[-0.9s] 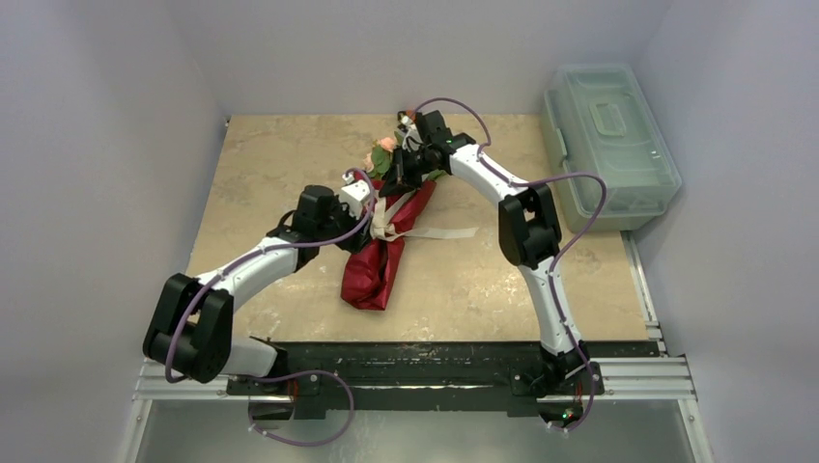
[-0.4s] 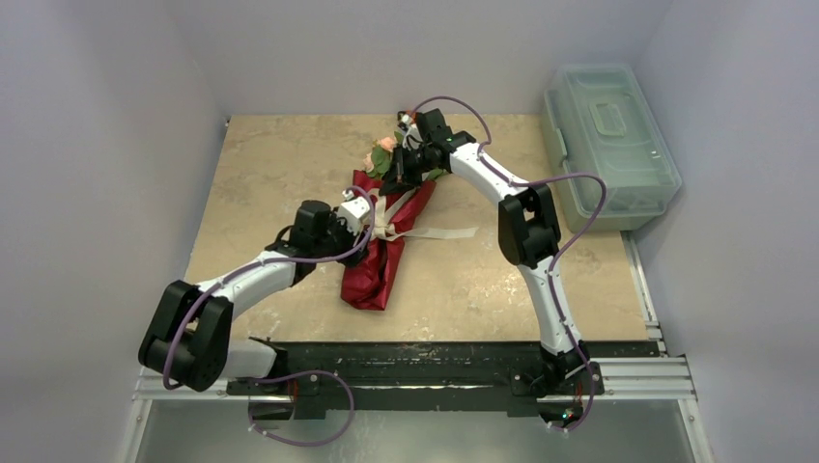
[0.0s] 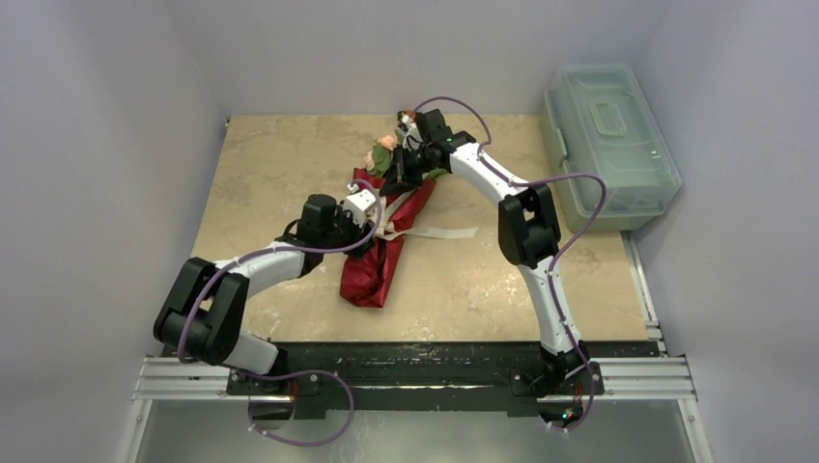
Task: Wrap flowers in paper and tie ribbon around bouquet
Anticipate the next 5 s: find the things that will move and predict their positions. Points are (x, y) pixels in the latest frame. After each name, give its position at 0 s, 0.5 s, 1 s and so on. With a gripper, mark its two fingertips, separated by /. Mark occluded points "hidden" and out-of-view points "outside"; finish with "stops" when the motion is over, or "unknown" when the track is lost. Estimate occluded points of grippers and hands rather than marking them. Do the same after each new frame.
robot's left gripper: (361, 232)/(374, 242) (372, 230)/(374, 232) (371, 225)/(380, 233) (378, 224)/(379, 224) (373, 225)/(373, 225) (365, 230)/(365, 230) (354, 231)/(354, 231) (351, 234)/(351, 234) (341, 227)/(341, 227) (333, 225)/(333, 225) (322, 220)/(325, 221)
robot's right gripper: (380, 193)/(380, 193) (380, 194)/(380, 194) (380, 195)/(380, 195) (381, 197)/(381, 197) (384, 200)/(384, 200) (407, 195)/(407, 195) (421, 202)/(421, 202) (448, 210)/(448, 210) (466, 215)/(466, 215) (473, 218)/(473, 218) (484, 217)/(484, 217)

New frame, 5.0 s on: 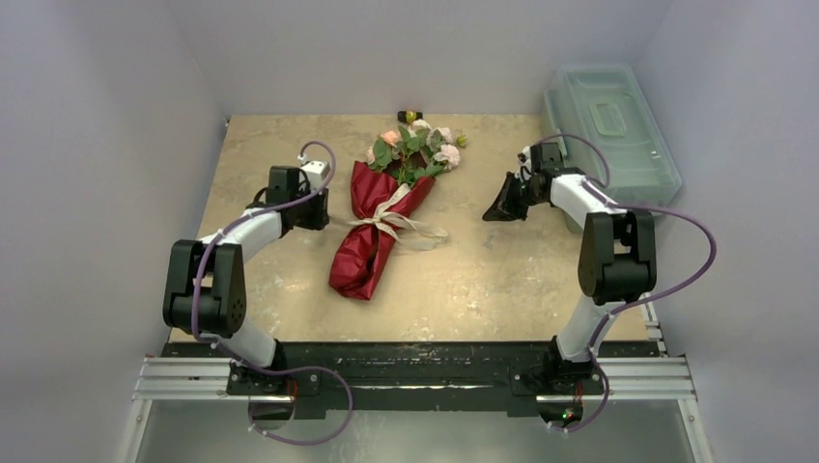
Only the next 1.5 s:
robot's left gripper: (320, 219)/(328, 221) (304, 198)/(336, 198) (275, 187)/(312, 178) (258, 238)/(295, 225)
robot's right gripper: (484, 217)/(484, 217) (469, 173)/(494, 185) (450, 166)/(480, 164) (470, 188)/(500, 190)

